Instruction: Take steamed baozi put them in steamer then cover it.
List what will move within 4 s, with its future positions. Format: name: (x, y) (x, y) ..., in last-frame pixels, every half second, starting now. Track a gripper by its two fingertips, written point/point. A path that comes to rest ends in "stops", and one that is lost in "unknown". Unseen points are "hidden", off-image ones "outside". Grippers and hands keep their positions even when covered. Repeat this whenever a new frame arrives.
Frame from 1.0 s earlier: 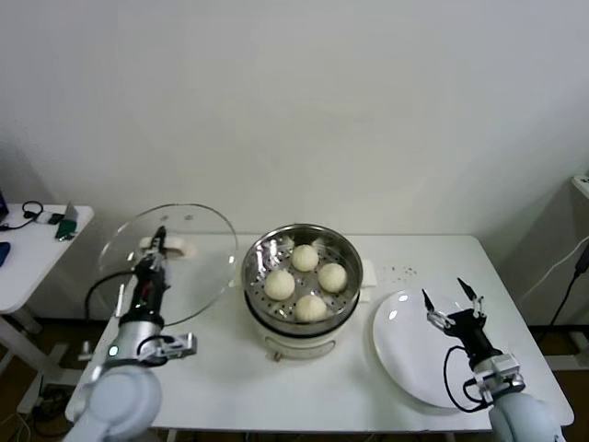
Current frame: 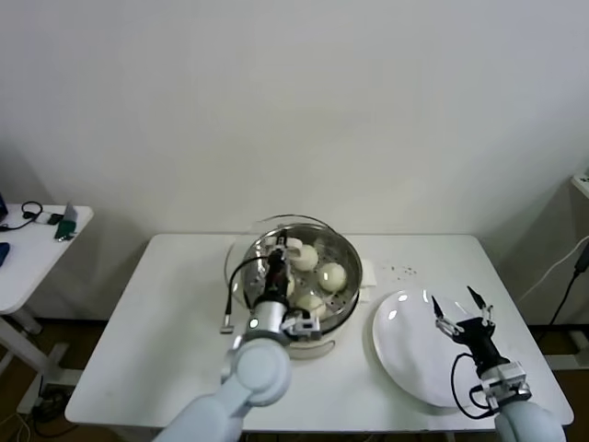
glass lid with white handle: (284, 266) (303, 270) stops
robot's left gripper: (276, 232)/(277, 234) (298, 236)/(298, 239) (300, 241)/(300, 243) (300, 240)/(300, 242) (300, 242)/(300, 244) (299, 240)/(300, 251) (283, 233)/(289, 258) (234, 240)/(254, 267) (165, 269)/(202, 285)
robot's right gripper: (471, 287)/(434, 296) (473, 290)/(436, 298) (474, 292)/(437, 299) (474, 294)/(437, 301) (475, 295)/(438, 302) (478, 297)/(441, 303) (478, 298)/(442, 304) (481, 298)/(444, 305) (476, 302)/(440, 311)

